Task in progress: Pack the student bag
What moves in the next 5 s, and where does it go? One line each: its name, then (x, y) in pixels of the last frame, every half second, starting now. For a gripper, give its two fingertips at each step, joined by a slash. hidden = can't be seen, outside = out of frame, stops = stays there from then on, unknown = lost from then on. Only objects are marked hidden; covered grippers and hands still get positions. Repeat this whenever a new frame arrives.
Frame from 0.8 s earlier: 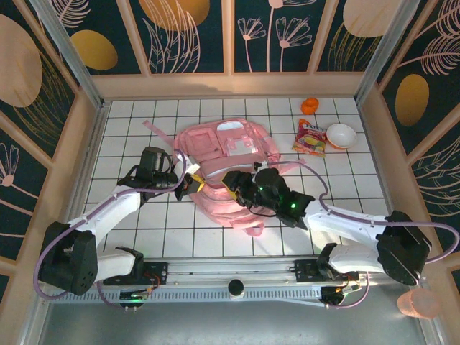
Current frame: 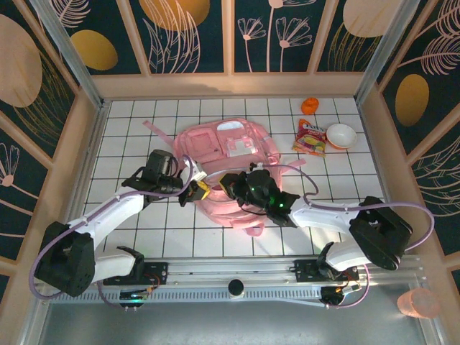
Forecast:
pink backpack: (227, 172) (231, 171) (235, 170) (236, 170) (236, 170) (236, 170) (236, 170) (236, 169) (236, 169) (235, 169) (232, 169)
robot's left gripper: (208, 190)/(208, 190) (216, 186)/(219, 198) (214, 172)/(218, 191) (226, 180)/(226, 186) (229, 183)/(229, 183) (230, 183)/(230, 183) (231, 182)/(231, 182) (231, 180)/(231, 180) (230, 172)/(233, 185) (240, 183)/(240, 186) (226, 180)/(226, 180)
robot's right gripper: (220, 180)/(220, 180) (223, 175)/(223, 176) (234, 178)/(234, 178) (233, 177)/(234, 177) (247, 172)/(252, 172) (246, 189)/(254, 185) (240, 189)/(245, 185) (255, 182)/(256, 182) (254, 187)/(254, 187) (252, 189)/(252, 188) (260, 183)/(260, 183)

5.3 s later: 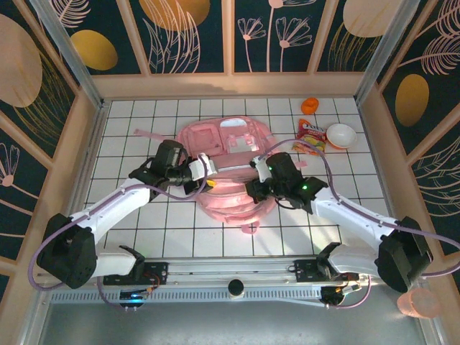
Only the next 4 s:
pink backpack: (229, 170) (228, 170) (227, 171) (221, 172) (219, 165) (223, 157) stops
robot's left gripper: (210, 170)/(214, 182) (233, 175)/(235, 188) (224, 178)/(224, 179) (222, 181)/(222, 182) (214, 174)/(214, 175) (188, 126)/(207, 150) (121, 159)/(149, 155) (117, 170)/(144, 163) (114, 160)/(140, 152)
robot's right gripper: (246, 187)/(246, 187) (246, 188)/(246, 187) (262, 179)/(262, 179) (260, 171)/(260, 171) (254, 162)/(254, 162) (281, 127)/(306, 128) (312, 158)/(337, 163) (305, 162)/(329, 164) (307, 156)/(331, 158)

